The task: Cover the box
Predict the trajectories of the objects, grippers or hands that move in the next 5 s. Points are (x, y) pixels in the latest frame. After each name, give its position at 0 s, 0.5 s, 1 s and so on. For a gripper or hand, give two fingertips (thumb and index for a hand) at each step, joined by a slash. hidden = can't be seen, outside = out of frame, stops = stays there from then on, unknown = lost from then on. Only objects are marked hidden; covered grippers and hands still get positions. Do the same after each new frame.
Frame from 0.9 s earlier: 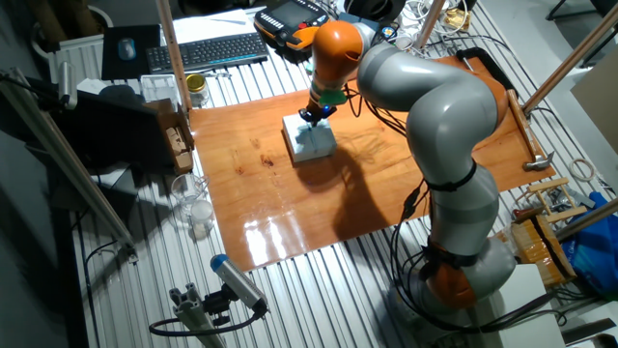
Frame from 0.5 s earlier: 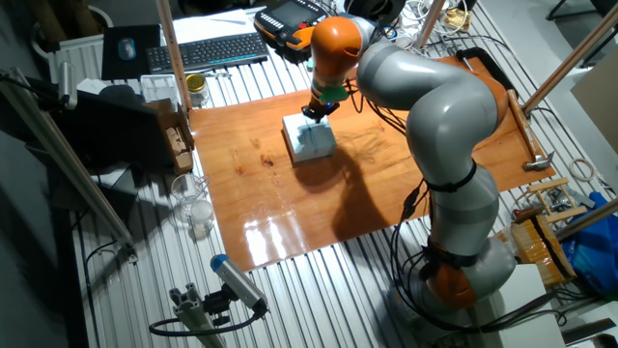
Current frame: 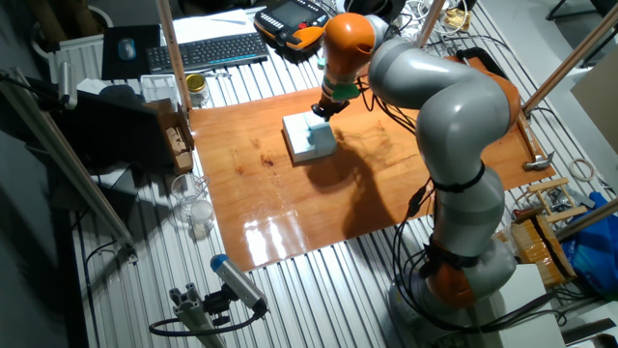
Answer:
human hand: outside outside outside (238, 38)/(235, 43) (243, 33)/(242, 42) (247, 30)/(247, 42) stops
gripper: (325, 119)/(325, 119) (337, 120)/(337, 120) (348, 120)/(348, 120) (354, 119)/(354, 119) stops

